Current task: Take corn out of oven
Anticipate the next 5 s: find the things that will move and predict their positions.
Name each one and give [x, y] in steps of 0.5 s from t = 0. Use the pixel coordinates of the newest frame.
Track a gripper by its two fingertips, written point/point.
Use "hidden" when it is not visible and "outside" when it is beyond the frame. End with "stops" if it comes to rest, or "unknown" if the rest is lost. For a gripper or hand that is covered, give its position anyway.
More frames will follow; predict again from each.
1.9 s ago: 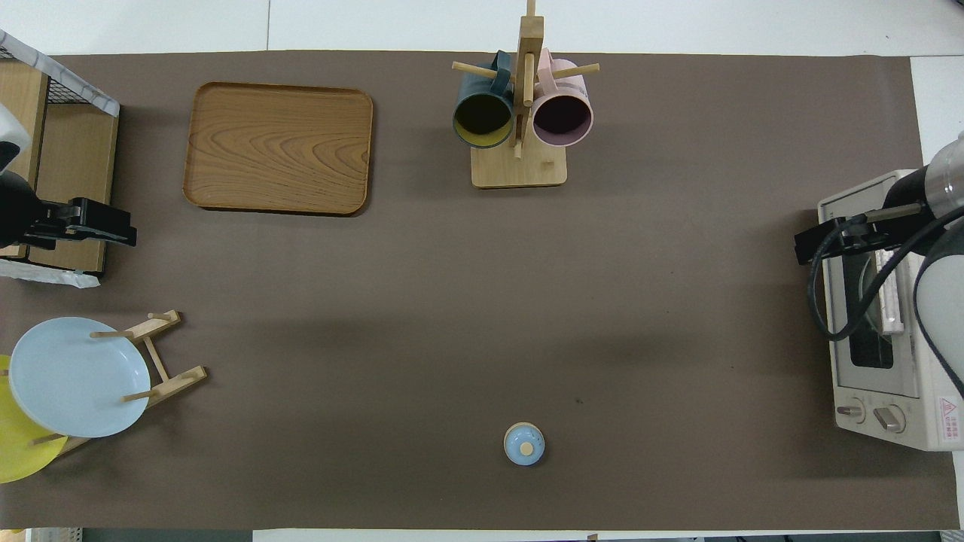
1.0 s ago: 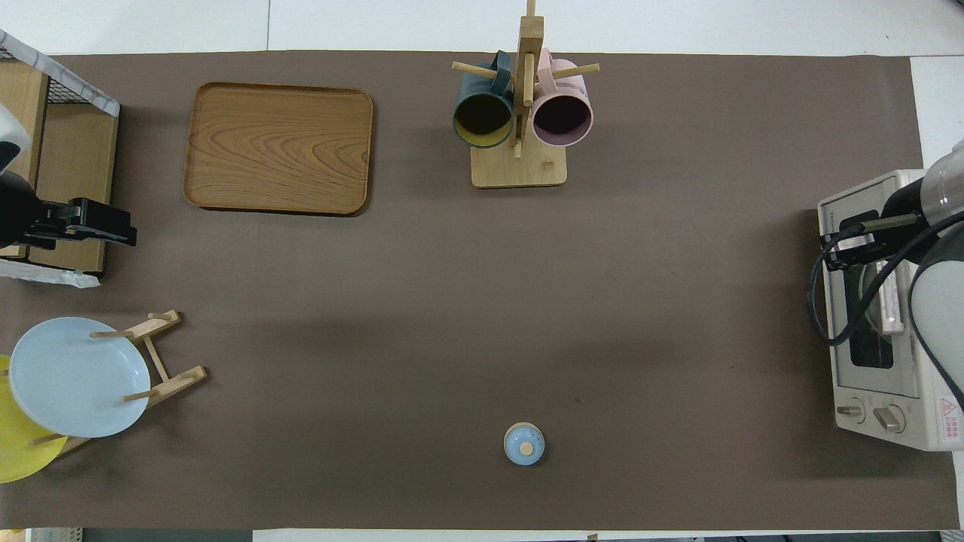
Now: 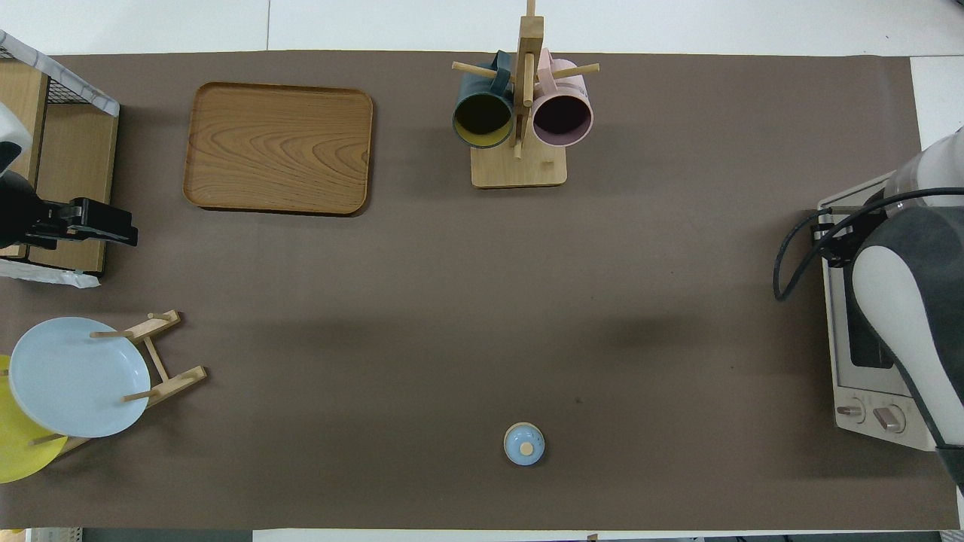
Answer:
toaster oven door: [865, 283] [865, 283] [865, 283] [865, 283] [849, 284] [823, 285] [793, 292] [779, 295] stops
robot's right gripper: [836, 260]/[835, 260] [845, 267]/[844, 267] [883, 278]/[882, 278] [899, 280]/[898, 280] [890, 276]/[889, 277] [811, 279]/[811, 279] [750, 282]/[750, 282] [722, 288]/[722, 288] [742, 281]/[737, 281] [796, 288]/[764, 289] [794, 294]/[770, 295]

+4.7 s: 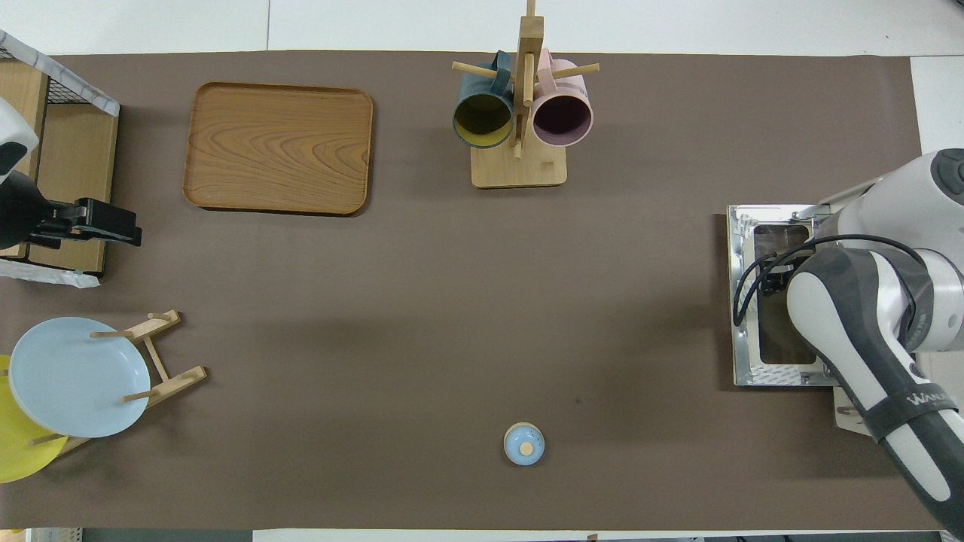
pale green plate: hidden [839, 286] [823, 273] [705, 295] [578, 307] [484, 301] [462, 298] [447, 297] stops
yellow corn cob: hidden hidden hidden hidden [586, 313] [503, 306] hidden hidden [454, 304] stops
robot's left gripper: [131, 234]/[55, 238] [130, 234]/[53, 238] [130, 234]/[53, 238] [130, 234]/[53, 238] [129, 234]/[52, 238] [127, 234]/[51, 238] [127, 234]/[50, 238] [127, 233]/[50, 237] [190, 235]/[116, 234] [375, 245]/[312, 243] [467, 293]/[414, 281]
robot's right gripper: [795, 290]/[767, 291] [787, 295]/[782, 295] [777, 287]/[775, 287] [675, 284]/[673, 284] [504, 300]/[503, 300] [426, 297]/[424, 297] [402, 297]/[400, 297] [417, 270]/[396, 267] [567, 251]/[544, 248] [663, 271]/[645, 271] [700, 292]/[700, 292]

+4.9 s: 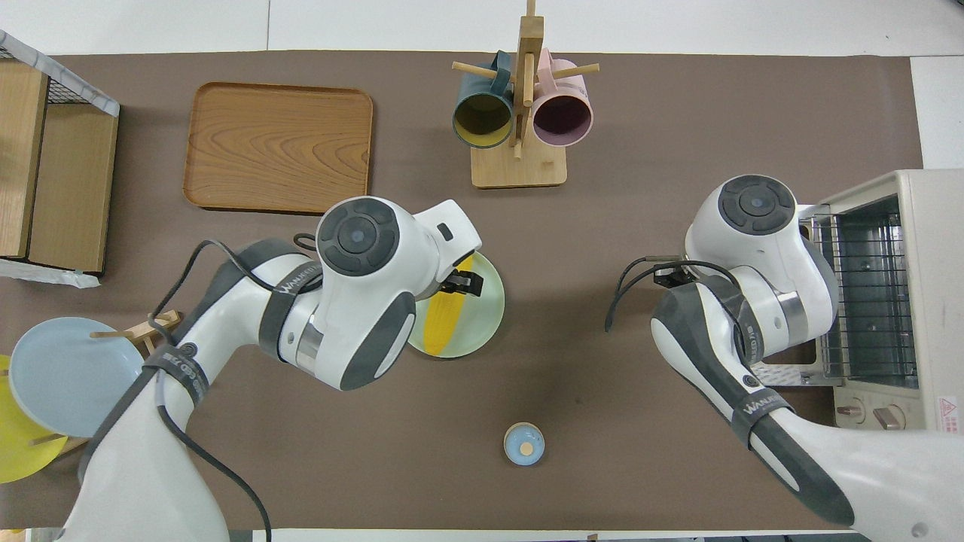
toaster oven door: [779, 295] [779, 295] hidden [865, 283] stops
yellow corn cob: [447, 301] [447, 301] [431, 290] [334, 221] [272, 156] [272, 139] stops
robot's left gripper: [460, 281]/[405, 270] [474, 312]/[424, 297] [458, 305]/[428, 297] [351, 215]/[316, 218] [288, 158]/[257, 165] [290, 145]/[262, 149] [293, 141]/[251, 146] [199, 139]/[137, 148] [103, 206]/[22, 215] [97, 267]/[19, 278] [110, 250]/[33, 259]
robot's right gripper: [687, 289]/[687, 289] [723, 292]/[722, 292] [744, 288]/[743, 288] [869, 280]/[868, 280] [885, 280]/[884, 280] [900, 264]/[873, 268] [918, 243]/[837, 259] [895, 238]/[814, 249] [892, 234]/[811, 243] [899, 235]/[817, 243] [910, 234]/[827, 241]

